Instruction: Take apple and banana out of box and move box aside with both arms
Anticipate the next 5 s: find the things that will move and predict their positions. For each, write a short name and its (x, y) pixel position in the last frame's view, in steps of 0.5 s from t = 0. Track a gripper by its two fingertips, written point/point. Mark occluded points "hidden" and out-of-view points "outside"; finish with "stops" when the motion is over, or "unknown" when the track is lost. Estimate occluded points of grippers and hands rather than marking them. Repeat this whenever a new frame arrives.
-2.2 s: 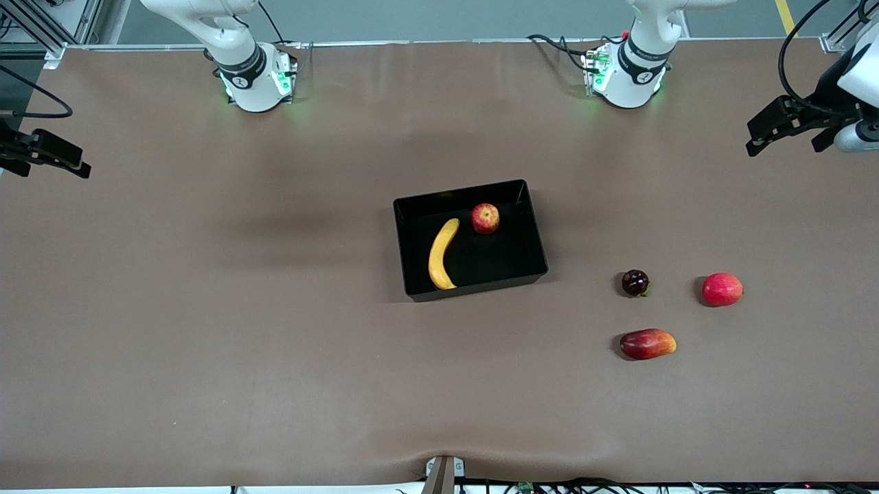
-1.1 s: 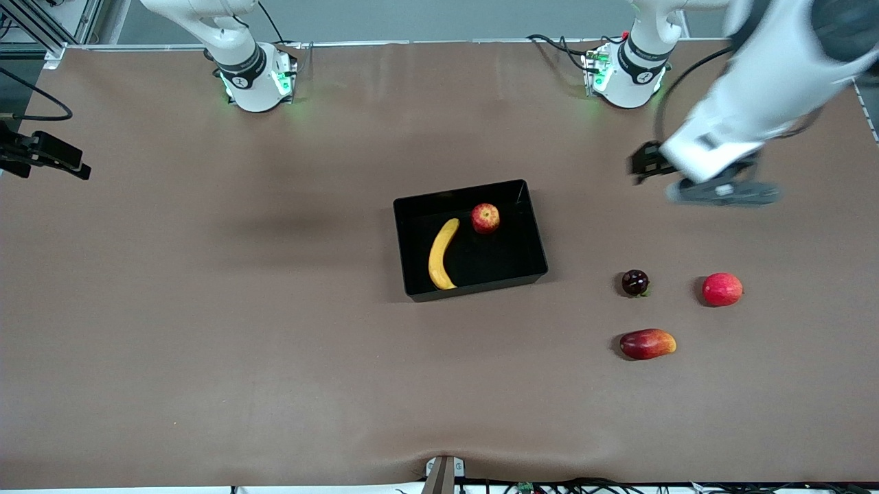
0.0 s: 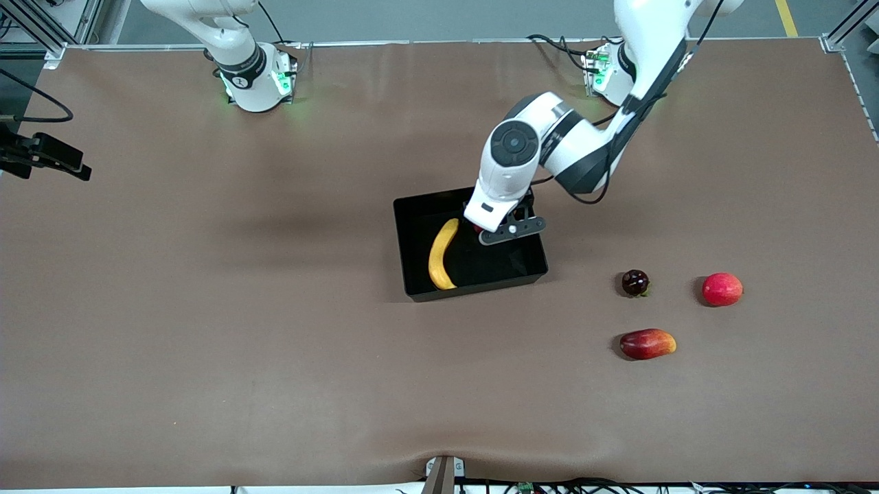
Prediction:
red-yellow apple: (485, 218) hidden hidden hidden (542, 229) (613, 253) (665, 280) (691, 300) (681, 306) stops
robot's left gripper: (475, 219)/(512, 210) (468, 220)/(504, 213) (468, 219)/(500, 212) (472, 221)/(498, 217) (523, 219)/(554, 214) (607, 247)/(640, 245) (673, 273)/(703, 273) (678, 301)/(707, 304) (668, 301)/(695, 305) (669, 304)/(711, 311) (583, 266)/(628, 268)

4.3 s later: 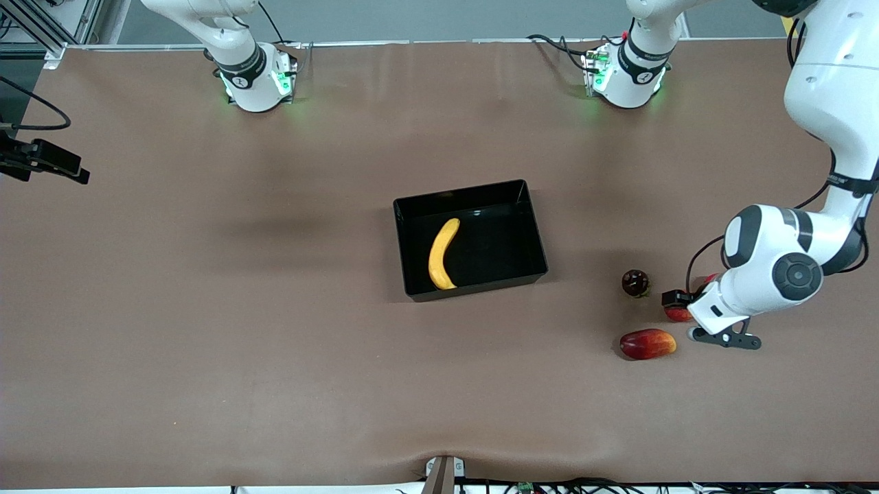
yellow banana: (441, 254) (441, 254) (441, 254) (441, 254) (441, 254) (445, 255) (454, 258) (512, 278) (571, 299) (631, 317) (694, 324)
robot's left gripper: (669, 305)/(707, 311) (625, 281)/(670, 286) (519, 248)/(563, 244) (450, 250)/(489, 237) (438, 262)/(472, 250) (427, 258)/(460, 247) (438, 260)/(451, 255) (442, 269)/(456, 264) (507, 294)/(523, 290) (606, 314)/(624, 314) (680, 328)/(698, 330)
robot's right gripper: (31, 176)/(85, 179) (31, 176)/(85, 179) (31, 178)/(86, 180) (32, 178)/(86, 180) (32, 178)/(86, 180) (32, 178)/(86, 181) (32, 178)/(86, 181) (44, 188)/(97, 191) (82, 206)/(131, 206) (179, 214)/(223, 206) (278, 233)/(321, 226)

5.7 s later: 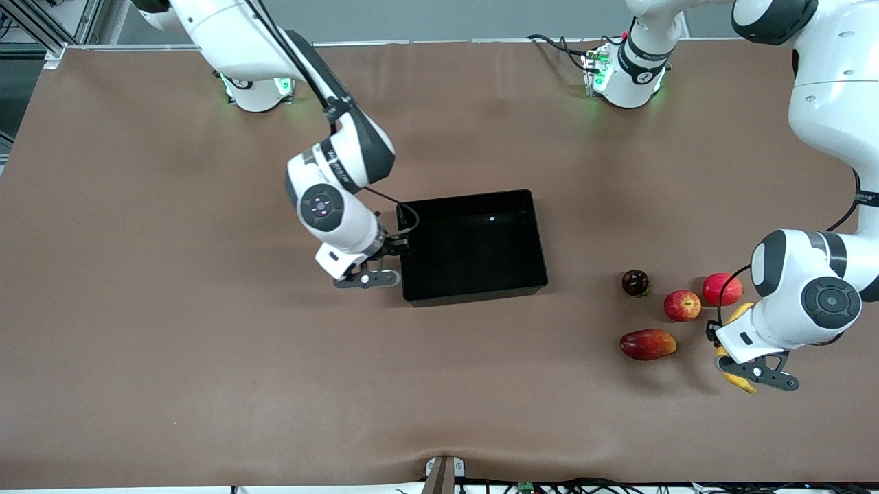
yellow banana: (732, 349) (718, 366) stops
black box: (471, 247) (471, 247) (470, 251) (393, 257) (315, 263) (241, 265) (205, 262) (200, 259) stops
robot's left gripper: (718, 344)/(735, 349) (710, 358)/(726, 366) (697, 359)/(720, 369) (710, 344)/(756, 361) (721, 301)/(774, 307) (752, 275)/(812, 276) (772, 236)/(835, 234) (768, 180)/(832, 178) (760, 151)/(821, 147) (734, 151)/(793, 149) (726, 157)/(786, 155)
robot's right gripper: (371, 257)/(408, 253) (401, 256)/(423, 253) (402, 259)/(404, 259) (350, 261)/(353, 261) (256, 268)/(259, 268) (158, 264)/(160, 264) (141, 262)/(143, 262) (132, 261)/(135, 261) (111, 263)/(135, 260) (62, 289)/(106, 270) (35, 249)/(84, 224)

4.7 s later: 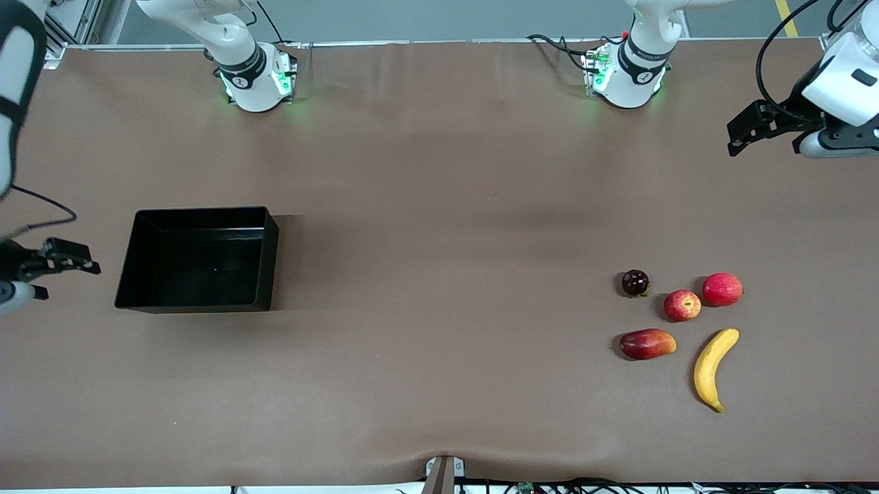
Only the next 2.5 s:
robot's left gripper: (731, 152)/(790, 150) (725, 162)/(784, 160) (728, 168)/(787, 166) stops
robot's right gripper: (48, 293)/(96, 269) (27, 223)/(77, 202) (68, 171)/(123, 165) (52, 167)/(108, 162) (48, 169)/(105, 162) (42, 167)/(99, 161)

